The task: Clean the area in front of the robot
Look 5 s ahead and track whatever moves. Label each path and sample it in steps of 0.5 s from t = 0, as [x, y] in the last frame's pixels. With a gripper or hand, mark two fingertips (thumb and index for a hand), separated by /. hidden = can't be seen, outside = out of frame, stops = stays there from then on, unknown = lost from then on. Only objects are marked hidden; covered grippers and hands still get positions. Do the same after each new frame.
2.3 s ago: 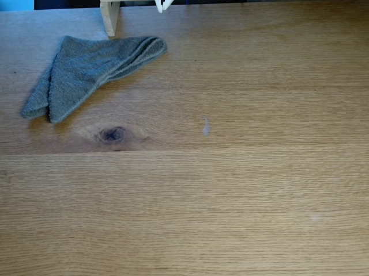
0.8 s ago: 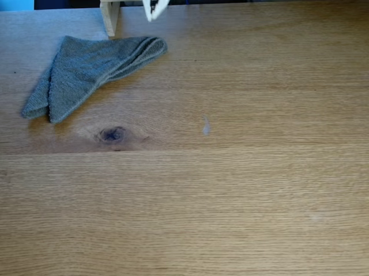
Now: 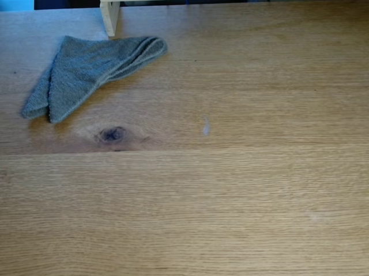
grey cloth: [84, 71] [84, 71] [84, 71] [81, 74] [65, 82] [60, 82] [86, 75] [77, 71] [93, 82] [142, 101] [182, 114]
white robot gripper: outside outside [95, 48]/[123, 63] [87, 64]/[126, 75] [68, 74]/[100, 85] [65, 73]/[81, 77] [95, 66]/[104, 68] [78, 55]/[85, 61] [95, 64]/[102, 70] [146, 81]/[154, 84] [187, 94]/[195, 95]
human hand: outside outside [337, 2]/[333, 7] [322, 11]/[298, 24] [303, 26]/[291, 39] [336, 19]/[325, 31] [368, 4]/[362, 12] outside outside outside outside

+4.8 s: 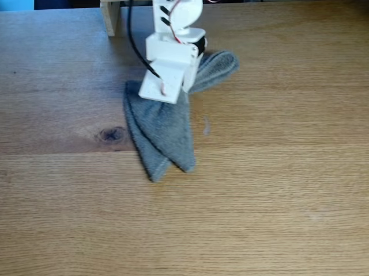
grey cloth: [171, 112] [197, 117] [223, 124] [247, 135] [205, 145] [151, 127] [201, 118] [202, 124] [162, 108] [116, 87] [85, 76]
white robot gripper: [178, 91]/[186, 92] [200, 99]/[208, 98] [222, 106]/[230, 105] [242, 115]/[249, 111] [204, 126]/[212, 123] [157, 113]/[166, 114] [206, 103]/[214, 103] [203, 99]/[211, 98] [163, 86]/[171, 86] [118, 70]/[127, 72] [87, 61]/[100, 65]

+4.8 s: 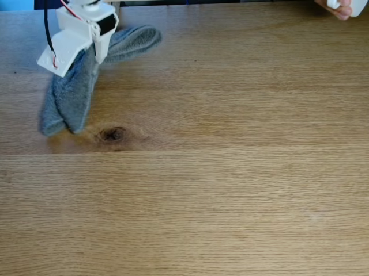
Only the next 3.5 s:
grey cloth: [88, 75] [81, 79] [78, 81] stops
white robot gripper: [91, 60]/[100, 63] [82, 61]/[100, 69] [116, 53]/[132, 58] [178, 39]/[184, 37] outside [181, 20]/[184, 17] [184, 16]/[187, 13] [185, 14]/[189, 10]

